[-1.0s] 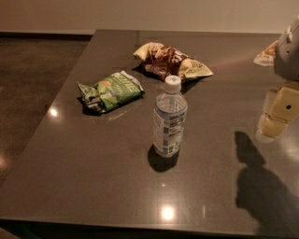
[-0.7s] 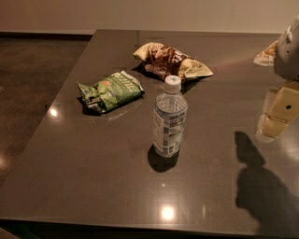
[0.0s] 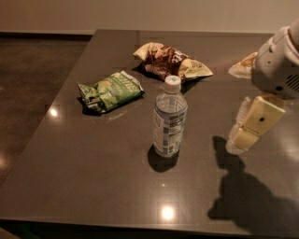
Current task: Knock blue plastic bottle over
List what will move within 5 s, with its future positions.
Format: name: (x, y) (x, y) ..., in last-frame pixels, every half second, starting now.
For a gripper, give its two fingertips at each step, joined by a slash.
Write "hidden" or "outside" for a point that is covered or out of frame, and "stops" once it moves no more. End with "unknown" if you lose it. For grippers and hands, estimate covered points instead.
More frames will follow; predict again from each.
clear plastic bottle with blue label: (170, 119) (170, 119) (170, 119) (170, 119) (170, 119) (170, 115) (176, 107) (187, 102) (201, 103) (202, 104) (199, 103)
robot gripper: (232, 151)/(230, 71) (208, 153)/(208, 74) (185, 151)/(186, 74) (172, 147)/(183, 80) (166, 138)/(180, 90) (167, 125)/(175, 98) (174, 117)/(180, 92) (186, 112)/(189, 87) (200, 112)/(199, 87) (202, 113)/(199, 88) (198, 112)/(195, 88)

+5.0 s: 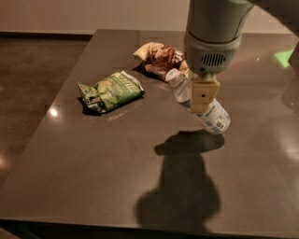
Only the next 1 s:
clear plastic bottle with blue label: (199, 103) (190, 112) (171, 148)
robot gripper: (198, 112)/(195, 88) (194, 118)/(191, 88) (192, 139)/(185, 89)

